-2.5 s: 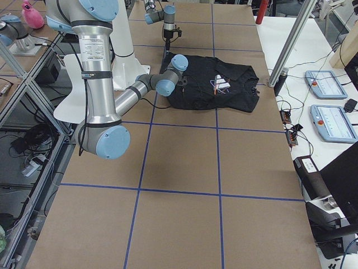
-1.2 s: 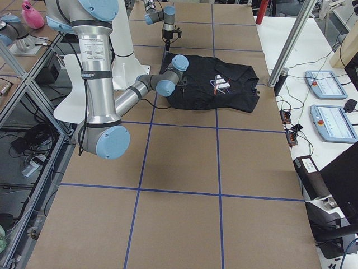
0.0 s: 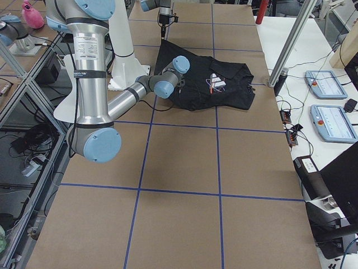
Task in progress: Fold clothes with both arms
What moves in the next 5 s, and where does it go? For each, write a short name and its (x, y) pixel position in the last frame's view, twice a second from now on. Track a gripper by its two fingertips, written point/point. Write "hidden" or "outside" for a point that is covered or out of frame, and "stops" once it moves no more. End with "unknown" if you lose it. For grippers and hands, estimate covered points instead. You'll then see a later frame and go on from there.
black printed t-shirt: (202, 80) (193, 79) (184, 77) (192, 78) (199, 78) (206, 77) (208, 78) stops
robot's left gripper: (163, 43)/(162, 43) (152, 39)/(152, 39) (146, 38)/(146, 38) (159, 34)/(159, 34) (178, 26)/(178, 26) (192, 30)/(192, 30) (199, 33)/(199, 33) (206, 36)/(206, 36) (211, 41)/(211, 41) (214, 42)/(214, 42) (217, 44)/(218, 44)
robot's right gripper: (154, 86)/(154, 87) (146, 87)/(146, 87) (143, 87)/(143, 87) (152, 85)/(152, 85) (171, 83)/(171, 83) (191, 86)/(191, 86) (209, 85)/(209, 85) (218, 88)/(218, 88) (224, 91)/(224, 91) (227, 96)/(227, 96) (231, 91)/(231, 92)

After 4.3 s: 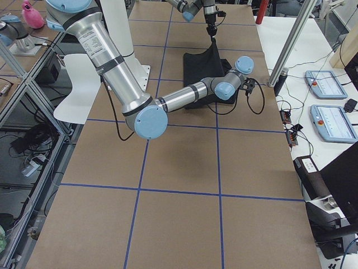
robot's left gripper: (213, 42)/(213, 42) (216, 43)/(216, 43) (218, 43)/(219, 43) (220, 42)/(220, 42) (220, 44)/(220, 44) (221, 44)/(221, 44) (221, 44)/(222, 44) (223, 42)/(225, 43) (222, 39)/(228, 40) (222, 36)/(228, 37) (222, 33)/(228, 34)
robot's right gripper: (226, 94)/(226, 94) (229, 94)/(229, 94) (232, 90)/(232, 90) (233, 89)/(233, 89) (234, 93)/(234, 94) (235, 96)/(235, 96) (236, 91)/(236, 91) (237, 89)/(236, 93) (238, 83)/(234, 95) (224, 87)/(220, 99) (202, 92)/(199, 104)

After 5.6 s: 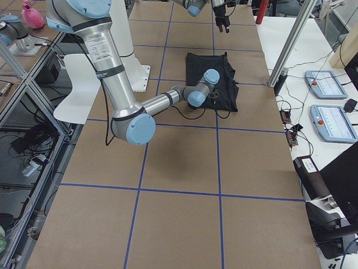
black printed t-shirt: (211, 82) (211, 82) (210, 82) (203, 83) (196, 85) (183, 85) (175, 85) stops
robot's left gripper: (222, 33)/(228, 33) (222, 32)/(228, 33) (222, 32)/(228, 33) (222, 32)/(228, 33) (222, 32)/(228, 32) (222, 31)/(227, 32) (220, 33)/(226, 34) (212, 41)/(217, 43) (200, 47)/(204, 50) (192, 51)/(196, 54) (187, 54)/(190, 58)
robot's right gripper: (195, 96)/(192, 108) (193, 98)/(190, 110) (192, 101)/(191, 108) (190, 102)/(190, 103) (170, 94)/(169, 94) (144, 81)/(144, 82) (146, 75)/(145, 80) (172, 72)/(168, 84) (184, 71)/(180, 84) stops

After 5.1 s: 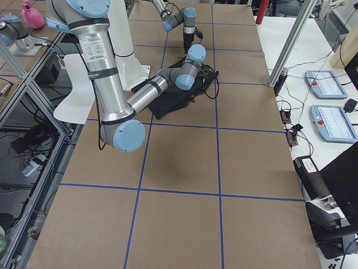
black printed t-shirt: (175, 85) (175, 85) (176, 85) (178, 84) (180, 83) (190, 83) (200, 82) stops
robot's left gripper: (186, 54)/(190, 58) (185, 56)/(188, 60) (186, 59)/(187, 60) (188, 58)/(188, 58) (197, 54)/(197, 54) (213, 60)/(214, 60) (228, 60)/(228, 60) (234, 63)/(234, 63) (237, 55)/(239, 58) (231, 46)/(234, 50) (228, 43)/(231, 47)
robot's right gripper: (187, 71)/(183, 84) (188, 71)/(183, 84) (188, 71)/(184, 84) (188, 71)/(184, 84) (189, 72)/(184, 85) (190, 72)/(186, 85) (190, 72)/(186, 85) (191, 72)/(187, 85) (191, 72)/(187, 85) (184, 76)/(182, 88) (171, 86)/(173, 96)

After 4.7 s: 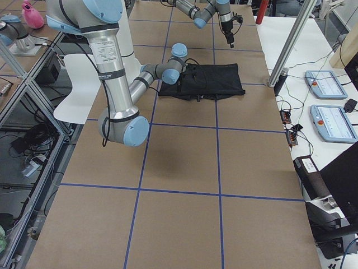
robot's right gripper: (179, 80)/(179, 91) (168, 87)/(170, 97) (165, 91)/(168, 100) (166, 92)/(169, 101) (167, 94)/(170, 102) (169, 99)/(172, 108) (172, 97)/(175, 107) (179, 88)/(182, 97) (180, 90)/(182, 98) (181, 92)/(184, 100) (182, 94)/(185, 102)

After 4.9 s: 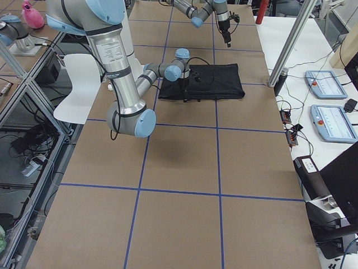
robot's right gripper: (182, 94)/(185, 102) (183, 97)/(186, 106) (186, 97)/(189, 106) (190, 89)/(194, 98) (192, 87)/(196, 96) (191, 90)/(195, 98) (192, 93)/(196, 101) (194, 100)/(198, 108) (197, 100)/(202, 109) (201, 92)/(205, 101) (209, 87)/(213, 95)

